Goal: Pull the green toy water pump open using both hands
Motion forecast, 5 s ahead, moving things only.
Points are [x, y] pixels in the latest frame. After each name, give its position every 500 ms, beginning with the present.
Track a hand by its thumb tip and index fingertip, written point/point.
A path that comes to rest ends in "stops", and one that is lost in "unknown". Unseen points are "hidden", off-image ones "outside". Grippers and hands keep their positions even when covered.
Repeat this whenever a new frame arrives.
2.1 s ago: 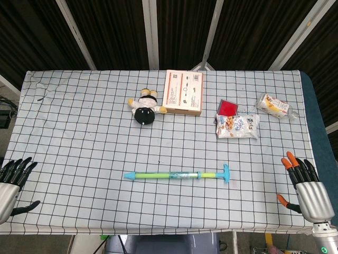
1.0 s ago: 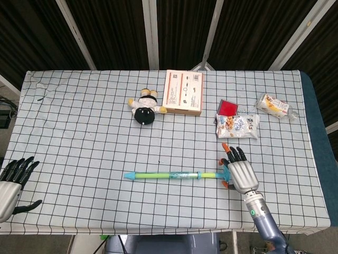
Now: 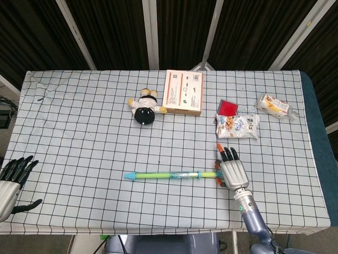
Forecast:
green and blue toy water pump: [178, 175] [178, 174] [178, 174] [181, 173] stops
left hand: [42, 200]/[38, 161] [42, 200]/[38, 161] [42, 199]/[38, 160] [48, 198]/[45, 159] [57, 195]/[56, 156] [79, 187]/[82, 152] [101, 182]/[104, 152] [116, 180]/[118, 157] [128, 180]/[129, 162] [139, 181]/[140, 164] [140, 177]/[141, 167]
right hand: [217, 178]/[216, 167] [219, 177]/[219, 168] [220, 177]/[220, 168] [223, 175]/[223, 167] [229, 173]/[229, 165] stops

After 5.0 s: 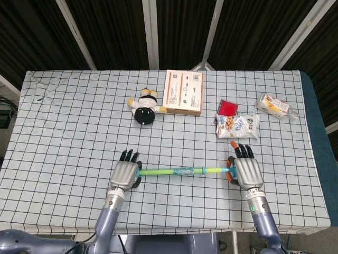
green and blue toy water pump: [183, 171] [181, 170] [175, 167] [170, 166] [167, 163] [164, 161] [165, 160] [167, 160] [168, 162] stops
left hand: [140, 177]/[141, 167] [136, 175]/[137, 165] [123, 171]/[124, 160] [108, 168]/[108, 157] [97, 164]/[97, 153] [89, 162]/[89, 152] [88, 162]/[87, 152] [89, 162]/[88, 152] [90, 167]/[90, 149] [88, 174]/[88, 145] [73, 184]/[71, 150]
right hand: [228, 173]/[228, 166] [228, 173]/[228, 165] [229, 171]/[230, 165] [232, 171]/[233, 164] [236, 169]/[237, 162] [238, 169]/[240, 161] [241, 167]/[243, 160] [243, 166]/[245, 159] [248, 167]/[250, 150] [252, 170]/[255, 141] [260, 177]/[264, 144]

